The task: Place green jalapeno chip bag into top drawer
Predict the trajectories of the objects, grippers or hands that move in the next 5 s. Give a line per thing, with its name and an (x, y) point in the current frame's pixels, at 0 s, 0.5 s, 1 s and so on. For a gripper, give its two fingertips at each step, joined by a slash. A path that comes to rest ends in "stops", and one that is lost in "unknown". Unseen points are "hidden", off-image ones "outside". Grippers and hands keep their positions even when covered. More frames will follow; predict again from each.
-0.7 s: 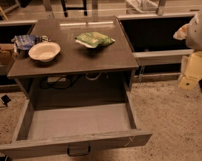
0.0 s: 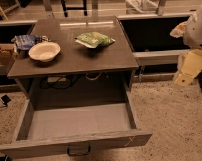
green jalapeno chip bag: (95, 40) (95, 40) (95, 40) (95, 40) (95, 40) (95, 40) (95, 40) (95, 40) (96, 39) (98, 43) (103, 47)
robot gripper with yellow fingers: (175, 87)/(171, 34) (143, 61)/(138, 10) (113, 43)/(112, 1) (95, 47)/(95, 9) (89, 50)/(89, 16) (87, 53)/(88, 23) (85, 56)/(88, 29) (90, 47)/(92, 29) (95, 38)/(97, 28) (102, 31)/(103, 27) (106, 31)/(107, 26)

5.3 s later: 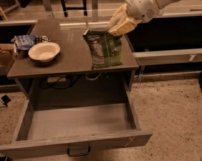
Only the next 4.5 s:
green jalapeno chip bag: (104, 49) (107, 60) (109, 71) (108, 71) (104, 78) (103, 79) (102, 83) (102, 87) (102, 92) (102, 92)
robot gripper with yellow fingers: (108, 32)/(108, 27) (110, 46)/(110, 42) (111, 66)/(111, 62) (110, 64)/(110, 60) (107, 64)/(107, 60) (106, 66)/(105, 63) (105, 71)/(105, 67) (105, 77)/(105, 73) (105, 83)/(104, 79) (105, 83)/(104, 79)

